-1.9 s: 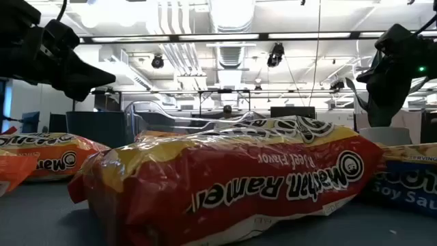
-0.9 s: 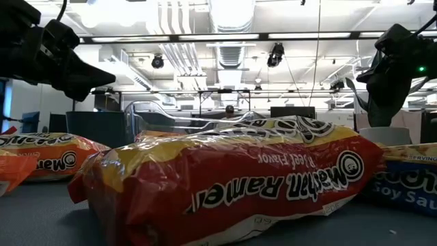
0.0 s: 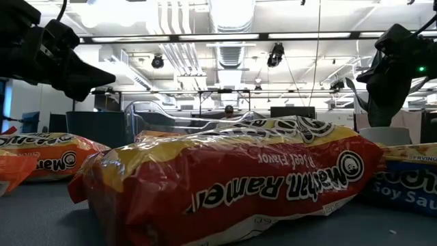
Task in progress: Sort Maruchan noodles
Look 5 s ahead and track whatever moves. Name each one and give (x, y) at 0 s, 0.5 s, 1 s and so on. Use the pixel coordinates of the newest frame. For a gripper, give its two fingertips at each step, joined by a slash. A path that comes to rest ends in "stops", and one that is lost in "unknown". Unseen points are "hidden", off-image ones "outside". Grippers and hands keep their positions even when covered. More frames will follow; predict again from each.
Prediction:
robot's left gripper: (115, 81)/(115, 81) (115, 81)/(115, 81) (116, 73)/(116, 73) (115, 18)/(115, 18) (129, 7)/(129, 7) outside outside (134, 12)/(134, 12) (85, 30)/(85, 30) (70, 92)/(65, 82) (65, 108)/(56, 102)
robot's right gripper: (355, 82)/(355, 82) (355, 82)/(355, 82) (355, 82)/(355, 82) (348, 80)/(348, 80) (348, 80)/(348, 80) (335, 70)/(335, 70) (337, 59)/(337, 59) (338, 16)/(338, 16) outside outside outside

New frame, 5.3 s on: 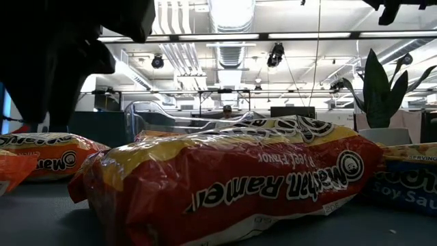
orange Maruchan ramen packet: (49, 156) (49, 156) (49, 156) (46, 156) (40, 156) (46, 103) (113, 18) (143, 39) (136, 76) hidden hidden
robot's left gripper: (61, 127)/(38, 124) (66, 121)/(40, 127) (100, 135)/(76, 146) (94, 157)/(74, 172) (79, 167)/(78, 168) (102, 78)/(102, 78) outside (173, 21)/(173, 21) (158, 73)/(158, 73) (153, 105)/(153, 105) (154, 126)/(154, 126)
robot's right gripper: outside outside (330, 3)/(330, 3) (330, 3)/(330, 3) (330, 3)/(330, 3) (330, 4)/(330, 4) (330, 4)/(330, 4) (330, 3)/(330, 3) (330, 4)/(330, 4) (330, 4)/(330, 4) (329, 8)/(329, 8)

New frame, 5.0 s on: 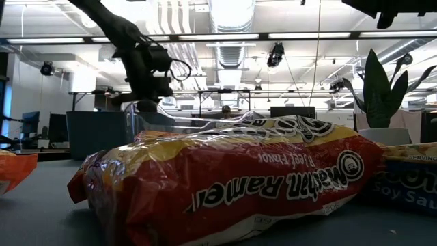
robot's left gripper: (154, 126)/(154, 126) (152, 131)/(149, 132) (155, 101)/(154, 102) (177, 44)/(177, 42) (193, 26)/(192, 24) (202, 51)/(201, 49) (213, 41)/(212, 38) (257, 45)/(257, 43) (294, 76)/(296, 75) (317, 121)/(318, 122) (314, 125)/(316, 126)
robot's right gripper: (329, 8)/(329, 8) (329, 8)/(329, 8) (329, 8)/(329, 8) (329, 8)/(329, 8) (314, 15)/(314, 15) (306, 31)/(306, 31) (339, 52)/(339, 52) (389, 110)/(389, 110) (383, 118)/(388, 121) (373, 128)/(389, 139) (357, 125)/(378, 145)

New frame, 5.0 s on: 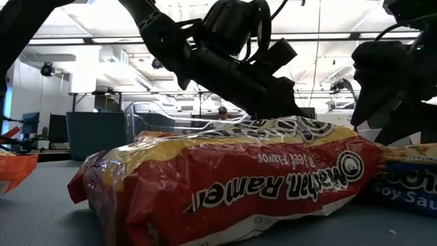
red Maruchan ramen packet: hidden hidden (339, 143) (339, 145) (340, 146) (337, 142) (334, 133) (329, 119) (302, 78) (277, 58) (275, 87)
robot's left gripper: (314, 125)/(316, 126) (317, 138)/(319, 139) (304, 154)/(306, 155) (303, 157)/(304, 158) (300, 160)/(302, 161) (301, 160)/(303, 161) (303, 151)/(305, 152) (295, 80)/(296, 80) (244, 29)/(244, 28) (209, 13)/(209, 12) (193, 27)/(193, 26)
robot's right gripper: (357, 125)/(377, 145) (354, 127)/(375, 146) (346, 125)/(367, 143) (335, 119)/(356, 139) (326, 136)/(345, 154) (321, 132)/(335, 146) (323, 134)/(332, 143) (321, 111)/(326, 119) (295, 64)/(300, 73) (271, 48)/(277, 51) (267, 80)/(274, 79)

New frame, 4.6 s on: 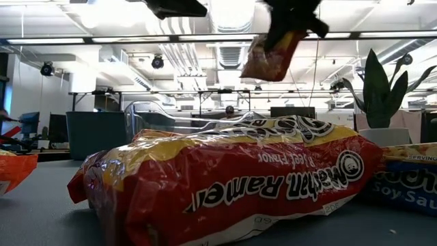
red Maruchan ramen packet: (272, 56) (276, 94) (278, 111) (275, 117) (273, 124) hidden hidden hidden hidden hidden hidden
robot's left gripper: (205, 14)/(205, 13) (191, 32)/(191, 31) (187, 39)/(187, 39) (186, 37)/(186, 36) (185, 35)/(185, 34) (186, 33)/(186, 33) (186, 32)/(186, 32) (186, 32)/(186, 32) (184, 36)/(184, 36) (177, 38)/(177, 36) (143, 41)/(141, 38)
robot's right gripper: (266, 51)/(272, 53) (272, 89)/(278, 89) (272, 106)/(279, 105) (268, 106)/(274, 105) (267, 118)/(274, 117) (265, 129)/(274, 127) (259, 133)/(271, 130) (261, 111)/(273, 108) (249, 87)/(258, 85) (267, 60)/(269, 60) (263, 71)/(264, 74)

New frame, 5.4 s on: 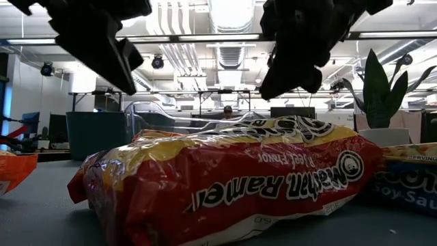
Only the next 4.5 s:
orange Maruchan ramen packet: (174, 146) (174, 146) (174, 146) (174, 146) (174, 148) (173, 148) (173, 148) (172, 147) (171, 145) (165, 134)
robot's left gripper: (131, 93)/(128, 91) (149, 111)/(147, 110) (151, 132)/(149, 131) (142, 148)/(140, 147) (136, 158)/(134, 157) (134, 127)/(132, 124) (116, 135)/(118, 119) (137, 164)/(143, 145) (155, 165)/(160, 148) (157, 151)/(158, 144)
robot's right gripper: (262, 95)/(263, 98) (237, 109)/(246, 122) (212, 122)/(232, 141) (200, 123)/(221, 142) (187, 123)/(209, 145) (187, 119)/(208, 142) (190, 121)/(209, 142) (192, 124)/(210, 143) (192, 123)/(209, 142) (193, 110)/(209, 133)

